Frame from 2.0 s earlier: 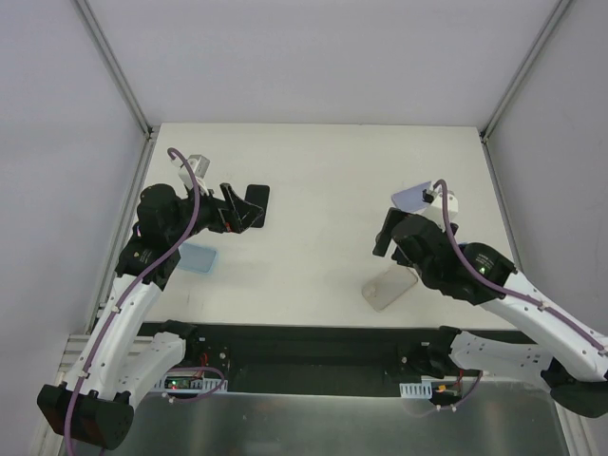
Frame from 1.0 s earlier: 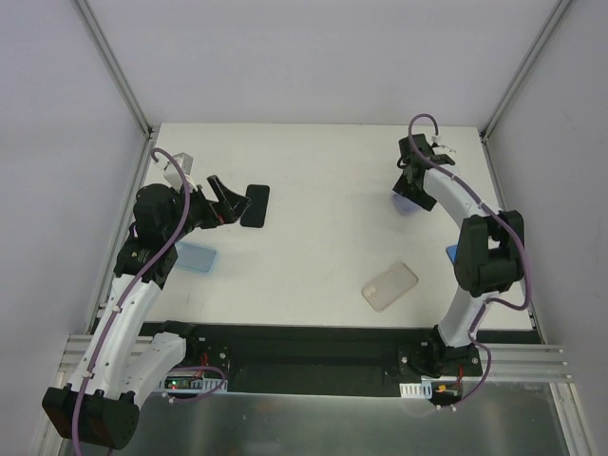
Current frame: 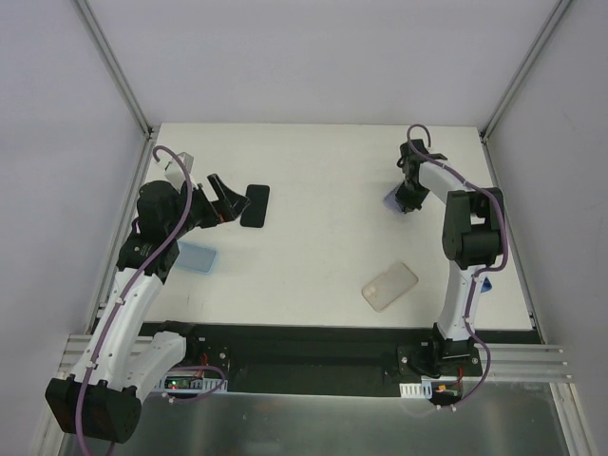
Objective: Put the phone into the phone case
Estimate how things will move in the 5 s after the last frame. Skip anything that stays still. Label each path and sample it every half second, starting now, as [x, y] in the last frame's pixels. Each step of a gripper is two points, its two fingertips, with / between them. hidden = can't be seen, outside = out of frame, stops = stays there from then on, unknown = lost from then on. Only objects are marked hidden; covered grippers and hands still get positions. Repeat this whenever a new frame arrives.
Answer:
lavender phone case: [404, 196] [349, 230] [328, 265] stops
black phone: [255, 206] [255, 206] [255, 206] [255, 206] [255, 206] [256, 208] [262, 220] [268, 230] [277, 236] [289, 239] [312, 241]
robot's left gripper: [221, 204]/[247, 198] [217, 213]/[244, 203] [212, 208]/[243, 199] [232, 203]/[262, 205] [238, 206]/[267, 212] [244, 205]/[269, 211] [253, 213]/[274, 215] [261, 231]/[281, 228] [270, 237]/[289, 234] [275, 239]/[293, 236] [277, 237]/[302, 232]
robot's right gripper: [406, 211]/[407, 211] [366, 242]/[366, 242] [346, 278]/[347, 278] [335, 270]/[359, 270] [343, 267]/[374, 267] [344, 268]/[375, 268] [346, 257]/[373, 261] [319, 224]/[335, 233] [293, 228]/[304, 235] [290, 229]/[295, 233] [304, 231]/[304, 231]

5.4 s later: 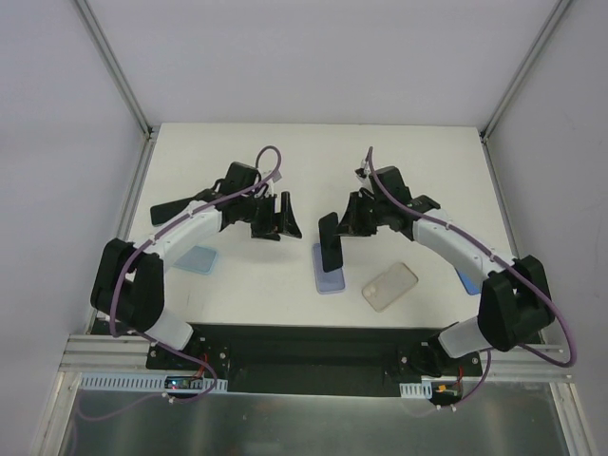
black phone: [331, 242] [336, 253] [331, 258] [327, 263] [327, 264] [330, 268] [331, 268] [330, 268] [329, 269] stops
robot's left gripper: [283, 237]/[301, 235] [305, 261]/[306, 261] [308, 264]/[308, 264] [312, 268]/[313, 268] [313, 269]/[313, 269] [310, 270]/[312, 270] [310, 255]/[324, 254] [316, 260]/[326, 258] [316, 266]/[319, 266] stops
robot's right gripper: [337, 232]/[337, 233] [341, 248]/[342, 248] [336, 253]/[337, 253] [334, 254]/[335, 254] [335, 256]/[335, 256] [334, 256]/[347, 260] [338, 264]/[357, 269] [327, 271]/[345, 275] [322, 266]/[340, 273] [323, 262]/[337, 271] [326, 263]/[333, 268]

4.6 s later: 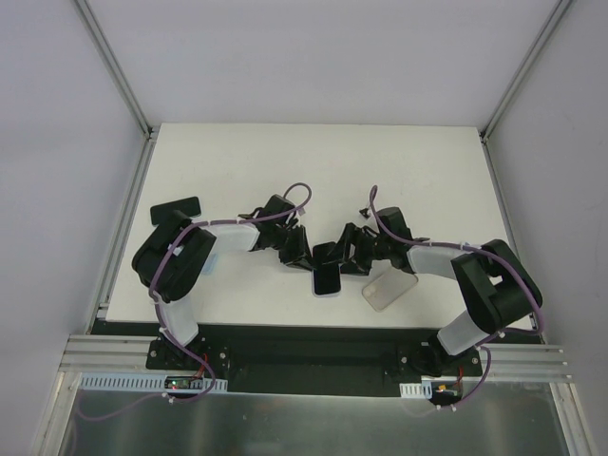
lavender phone case: [326, 270] [325, 269] [325, 269] [326, 270] [326, 270] [326, 270] [325, 270] [325, 270] [324, 259] [322, 249] [322, 257]
black phone: [326, 269] [325, 268] [325, 268] [326, 269] [326, 269] [326, 269] [325, 269] [325, 270] [324, 258] [322, 249] [322, 257]
robot's left gripper: [315, 268]/[317, 268] [314, 269]/[316, 268] [313, 269]/[316, 268] [313, 270]/[316, 269] [313, 270]/[316, 269] [312, 271]/[316, 270] [312, 272]/[316, 270] [307, 271]/[316, 268] [301, 259]/[313, 256] [316, 255]/[320, 254] [319, 258]/[319, 258]
robot's right gripper: [322, 261]/[335, 270] [327, 264]/[333, 268] [330, 266]/[332, 268] [326, 265]/[334, 269] [327, 270]/[334, 274] [329, 271]/[330, 272] [327, 271]/[333, 275] [330, 274]/[331, 275] [334, 256]/[335, 256] [329, 258]/[329, 258] [328, 252]/[339, 248]

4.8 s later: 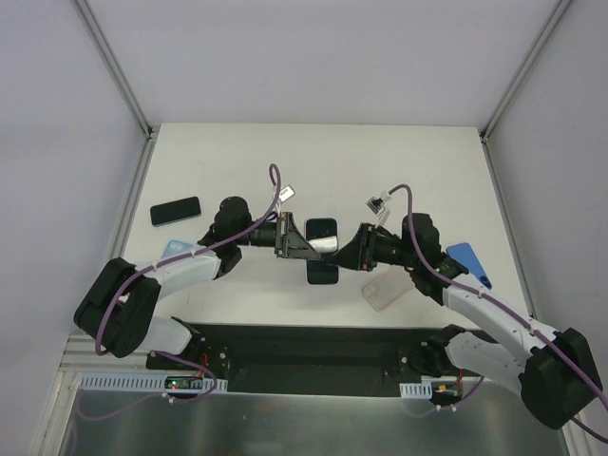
lavender phone case: [322, 252] [321, 264] [321, 269] [323, 269] [325, 253] [324, 245] [324, 244] [326, 247] [327, 255] [331, 252] [333, 249]
black phone: [322, 252] [321, 264] [321, 269] [323, 269] [325, 253] [324, 245] [324, 244] [326, 247] [327, 255] [331, 251] [333, 248]
robot's left gripper: [320, 254]/[320, 254] [319, 267]/[319, 267] [320, 276]/[319, 276] [321, 275]/[321, 275] [322, 253]/[323, 252] [324, 245]/[325, 245] [322, 249]/[323, 249] [323, 253]/[324, 253] [325, 261]/[325, 261] [321, 270]/[322, 268] [320, 270]/[322, 268]
robot's right gripper: [326, 260]/[330, 260] [333, 246]/[345, 240] [334, 248]/[338, 246] [335, 247]/[338, 245] [334, 273]/[341, 269] [333, 273]/[337, 271] [334, 274]/[334, 274] [331, 263]/[335, 263] [330, 252]/[332, 252] [338, 243]/[338, 243] [338, 244]/[339, 245]

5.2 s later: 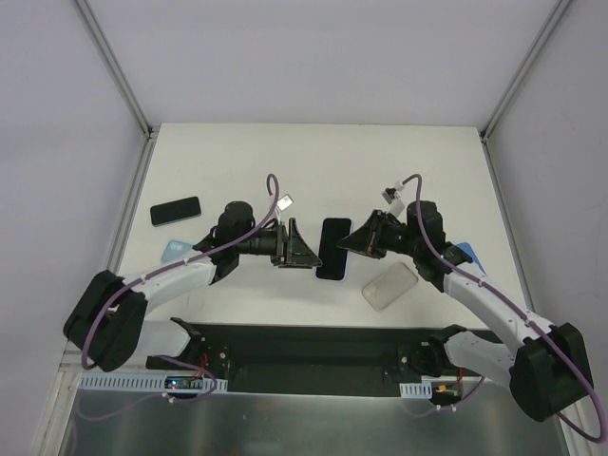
lavender phone case: [333, 250] [319, 233] stops
black phone: [333, 249] [319, 232] [317, 233] [321, 234] stops
robot's left gripper: [313, 263]/[321, 260] [260, 254]/[286, 248] [235, 263]/[262, 251] [222, 264]/[250, 249] [183, 237]/[208, 212] [145, 218]/[164, 194] [145, 226]/[159, 201] [159, 230]/[163, 202] [173, 229]/[172, 201] [176, 228]/[172, 201] [178, 226]/[173, 200]
robot's right gripper: [339, 244]/[339, 244] [323, 224]/[324, 225] [322, 229]/[324, 230] [330, 220]/[341, 228] [347, 226]/[370, 235] [353, 245]/[376, 250] [357, 248]/[380, 252] [356, 243]/[379, 247] [356, 243]/[379, 247] [358, 240]/[381, 243] [359, 241]/[383, 243]

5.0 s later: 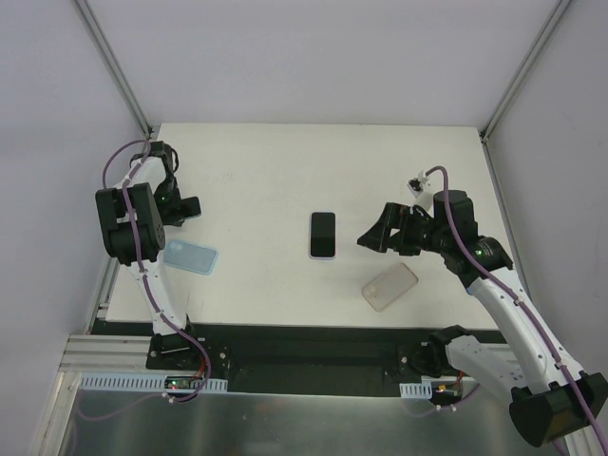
black phone with teal edge: [176, 211] [177, 210] [186, 211] [209, 223] [233, 243] [256, 261] [256, 261] [256, 261] [256, 264] [257, 270] [263, 274]
robot's left gripper: [178, 226]/[173, 200] [184, 225]/[180, 202] [190, 228]/[190, 206] [226, 232]/[236, 211] [243, 265]/[264, 248] [229, 268]/[255, 249] [231, 264]/[254, 242] [236, 267]/[256, 246] [240, 266]/[258, 252] [243, 269]/[262, 257] [248, 270]/[269, 259]
robot's right gripper: [359, 241]/[383, 243] [360, 242]/[384, 244] [363, 241]/[388, 243] [369, 243]/[394, 245] [370, 248]/[396, 252] [360, 252]/[383, 256] [356, 255]/[379, 257] [356, 254]/[380, 256] [345, 256]/[368, 258] [310, 271]/[333, 272] [292, 270]/[312, 272]

